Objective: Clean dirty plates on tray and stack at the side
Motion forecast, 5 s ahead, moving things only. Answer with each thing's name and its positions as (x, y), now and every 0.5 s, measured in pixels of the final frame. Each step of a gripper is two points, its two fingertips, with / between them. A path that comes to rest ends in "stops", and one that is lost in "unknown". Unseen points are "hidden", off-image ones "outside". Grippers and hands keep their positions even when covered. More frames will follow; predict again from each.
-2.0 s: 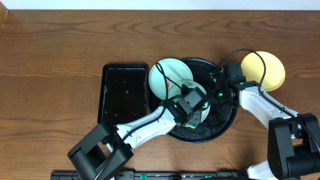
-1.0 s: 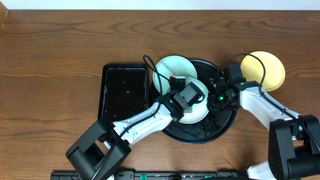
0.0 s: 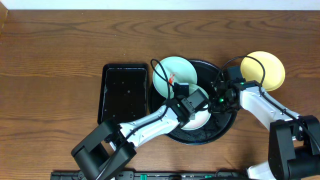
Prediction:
pale green plate: (190, 107) (191, 108) (191, 107) (191, 107) (191, 107) (191, 107) (191, 107) (191, 106) (195, 97) (206, 90) (213, 84)
green and yellow sponge: (190, 109) (195, 105) (190, 113) (185, 100) (192, 111) (197, 116) (189, 105) (167, 96) (131, 89) (116, 88) (115, 90)
robot's left gripper: (179, 106)/(181, 106) (194, 102)/(196, 103) (185, 109)/(187, 109) (183, 95)/(185, 95) (192, 111)/(193, 111) (200, 115)/(201, 116) (186, 102)/(187, 102) (169, 91)/(170, 91) (120, 85)/(121, 84) (109, 86)/(111, 86) (110, 87)/(112, 87)
robot's right gripper: (210, 110)/(210, 110) (211, 111)/(211, 111) (211, 111)/(211, 111) (211, 110)/(211, 110) (212, 110)/(212, 110) (212, 110)/(212, 110) (212, 110)/(212, 110) (212, 105)/(212, 105) (215, 98)/(215, 98) (232, 88)/(232, 88) (236, 80)/(236, 80)

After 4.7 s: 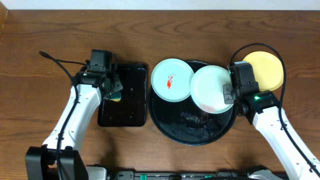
pale green plate: (212, 89) (214, 80) (221, 72) (232, 66) (250, 63) (267, 69) (262, 64) (259, 62) stops
pale green plate: (173, 80) (173, 80) (173, 80) (173, 80) (173, 80) (173, 80) (173, 80) (173, 80) (173, 80) (174, 82) (184, 92)
yellow plate: (263, 71) (263, 71) (263, 71) (263, 71) hidden (263, 71) (260, 66) (259, 63) stops
robot's right gripper: (237, 87)/(237, 87) (237, 75)/(237, 75) (245, 67)/(245, 67) (246, 67)/(246, 67) (269, 73)/(269, 73) (281, 88)/(281, 88) (273, 70)/(277, 81) (223, 69)/(232, 72) (194, 76)/(204, 75) (192, 77)/(192, 77) (210, 89)/(210, 89)

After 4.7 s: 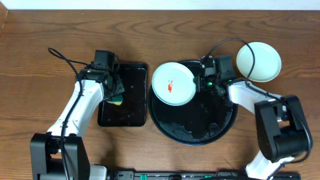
pale green plate: (174, 84) (190, 98) stops
green and yellow sponge: (116, 93) (116, 93) (116, 93) (119, 87) (173, 75) (180, 88) (187, 97) (192, 91) (185, 90) (168, 84) (138, 78)
robot's left gripper: (112, 91)/(113, 90) (112, 91)/(114, 91) (112, 91)/(114, 91) (119, 84)/(120, 84) (173, 78)/(174, 78) (191, 97)/(192, 97) (179, 96)/(180, 96) (189, 89)/(191, 89) (186, 95)/(188, 95) (176, 81)/(177, 81) (128, 75)/(129, 75)
robot's right gripper: (196, 81)/(196, 81) (210, 94)/(216, 94) (206, 87)/(218, 86) (209, 91)/(209, 91) stops

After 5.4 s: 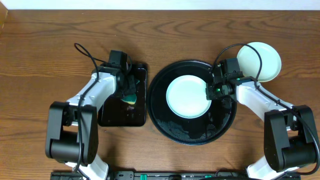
robot's left gripper: (127, 91)/(131, 91) (122, 91)/(137, 89) (128, 91)/(132, 90) (122, 88)/(138, 85) (121, 84)/(137, 82) (119, 80)/(136, 80) (123, 80)/(138, 80) (127, 81)/(129, 81) (117, 94)/(135, 94) (122, 98)/(135, 98) (121, 100)/(132, 100)

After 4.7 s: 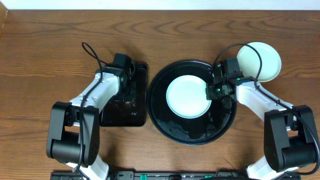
green and yellow sponge: (127, 93) (127, 94) (127, 95) (126, 96) (126, 96) (126, 96) (126, 96) (126, 96) (127, 94) (128, 83) (130, 78)
robot's left gripper: (127, 98)/(129, 98) (117, 99)/(135, 99) (117, 89)/(133, 87) (120, 93)/(131, 91) (119, 93)/(130, 90) (120, 92)/(129, 90) (120, 91)/(129, 89) (123, 92)/(125, 92) (124, 92)/(125, 92) (124, 79)/(125, 79) (129, 75)/(130, 75)

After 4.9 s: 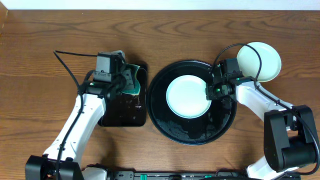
green and yellow sponge: (130, 80) (129, 73) (130, 73) (130, 73) (130, 77) (131, 90) (131, 94) (147, 88) (184, 83) (183, 89) (182, 93)
robot's left gripper: (129, 76)/(130, 76) (126, 71)/(127, 70) (127, 70)/(127, 70) (127, 70)/(127, 70) (126, 71)/(127, 70) (127, 85)/(128, 85) (122, 86)/(124, 86) (149, 75)/(150, 75) (184, 81)/(185, 81) (190, 92)/(191, 92) (174, 88)/(175, 88)

